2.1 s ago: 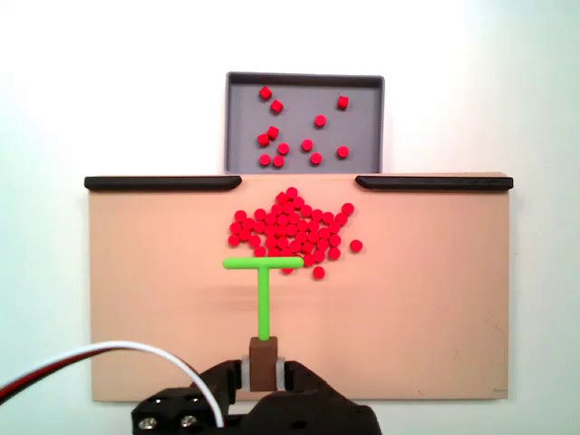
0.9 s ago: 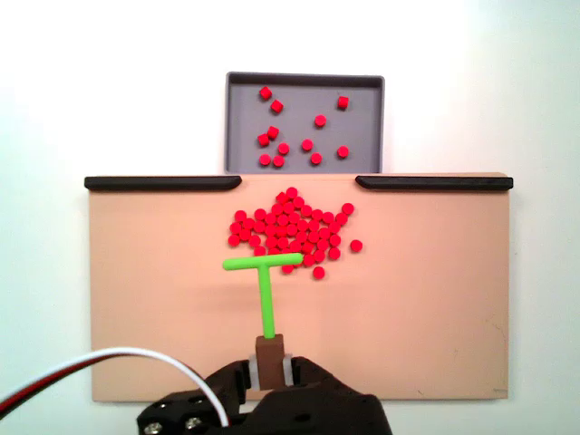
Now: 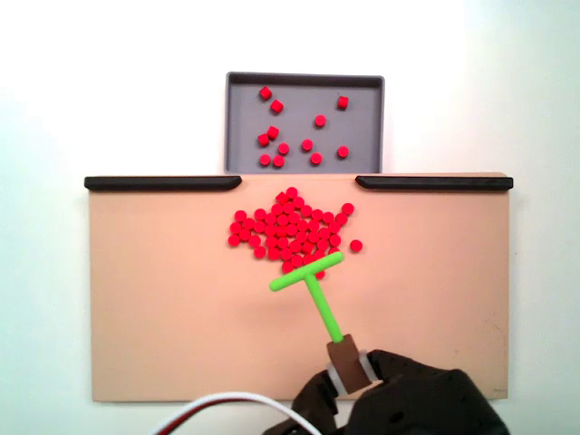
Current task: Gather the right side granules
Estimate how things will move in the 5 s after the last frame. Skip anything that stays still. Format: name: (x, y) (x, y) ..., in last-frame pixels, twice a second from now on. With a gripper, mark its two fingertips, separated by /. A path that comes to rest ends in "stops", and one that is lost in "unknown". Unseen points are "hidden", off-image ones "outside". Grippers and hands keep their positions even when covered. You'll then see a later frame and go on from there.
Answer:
green T-shaped pusher with brown handle: (330, 323) (371, 338) (402, 348) (427, 351) (429, 323) (431, 296) (429, 275) (422, 265) (414, 257) (406, 250) (391, 243)
black robot gripper: (330, 369)/(365, 353) (391, 387)/(420, 362) (431, 390)/(451, 360) (463, 387)/(477, 353) (465, 357)/(479, 325) (466, 328)/(480, 297) (464, 306)/(478, 276) (459, 295)/(472, 267) (452, 287)/(464, 258) (445, 279)/(456, 250) (431, 270)/(441, 241)

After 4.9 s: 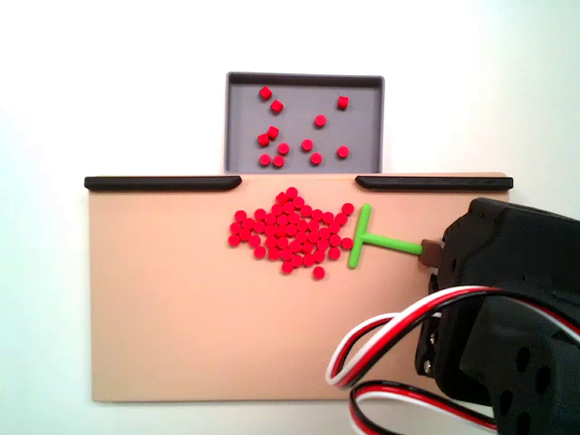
green T-shaped pusher with brown handle: (392, 244) (385, 241) (378, 239) (371, 238) (364, 237) (405, 244) (397, 292) (304, 312) (283, 317) (294, 317) (305, 318)
black robot gripper: (432, 271)/(443, 242) (426, 267)/(436, 239) (419, 266)/(429, 237) (412, 265)/(421, 236) (405, 264)/(414, 235) (444, 275)/(455, 246) (414, 336)/(441, 312) (292, 352)/(327, 347) (266, 355)/(302, 355) (277, 354)/(312, 355) (288, 354)/(322, 356)

